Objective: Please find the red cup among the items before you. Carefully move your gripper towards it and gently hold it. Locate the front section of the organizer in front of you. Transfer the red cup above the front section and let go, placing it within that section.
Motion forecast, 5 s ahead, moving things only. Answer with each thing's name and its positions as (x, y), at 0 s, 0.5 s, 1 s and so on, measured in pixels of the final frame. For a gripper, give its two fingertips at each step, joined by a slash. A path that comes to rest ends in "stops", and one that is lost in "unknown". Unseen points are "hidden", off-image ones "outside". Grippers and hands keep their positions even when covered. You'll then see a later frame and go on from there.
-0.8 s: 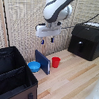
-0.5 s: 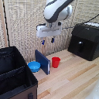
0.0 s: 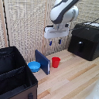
red plastic cup: (56, 62) (56, 62) (56, 62) (56, 62) (56, 62) (57, 62) (58, 59) (61, 49) (59, 42) (55, 38) (46, 40)
gripper: (60, 43)/(52, 44) (65, 47)/(57, 48) (67, 52)/(59, 54) (67, 59)/(60, 60) (67, 61)/(60, 63) (65, 63)/(61, 64) (63, 61)/(62, 61) (65, 50)/(64, 50) (65, 43)/(65, 43) (60, 38)/(59, 38) (51, 40)/(50, 40)

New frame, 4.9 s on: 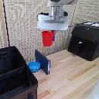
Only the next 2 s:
red plastic cup: (48, 38) (36, 46) (25, 53) (14, 67) (15, 93)
gripper: (53, 40)/(52, 40) (43, 45)/(42, 45) (32, 53)/(32, 53) (22, 66)/(21, 67) (19, 77)/(17, 78)

